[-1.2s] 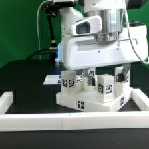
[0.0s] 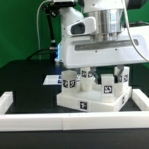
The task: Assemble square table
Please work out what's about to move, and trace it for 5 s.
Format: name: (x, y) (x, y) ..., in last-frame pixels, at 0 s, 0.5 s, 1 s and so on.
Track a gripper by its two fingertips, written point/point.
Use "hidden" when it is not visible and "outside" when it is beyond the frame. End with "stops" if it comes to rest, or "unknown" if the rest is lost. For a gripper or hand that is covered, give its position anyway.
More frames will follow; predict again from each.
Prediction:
white table leg: (108, 88) (110, 89) (113, 89) (115, 89) (115, 89) (115, 89) (115, 89) (116, 89) (116, 89) (115, 89) (117, 89)
white square tabletop with legs: (95, 96) (97, 96) (98, 96) (98, 96) (98, 96) (98, 96) (98, 96) (98, 97) stops
gripper: (101, 84)/(114, 83) (104, 84)/(115, 84) (108, 83)/(117, 85) (108, 82)/(123, 86) (104, 83)/(129, 84) (103, 84)/(130, 83) (102, 86)/(128, 82) (109, 85)/(121, 83) (109, 84)/(121, 83) (109, 84)/(120, 84) (114, 83)/(123, 85)

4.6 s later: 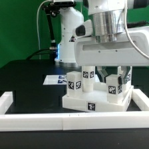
white table leg: (115, 89) (118, 89) (119, 89) (119, 89) (119, 89) (119, 89) (119, 89) (119, 89) (119, 89) (118, 89) (113, 89)
gripper: (110, 83)/(120, 84) (115, 83)/(123, 85) (112, 82)/(127, 86) (109, 82)/(134, 84) (109, 84)/(136, 82) (108, 85)/(133, 81) (113, 85)/(125, 82) (114, 84)/(125, 83) (114, 84)/(126, 84) (114, 84)/(124, 85) (108, 83)/(117, 85)

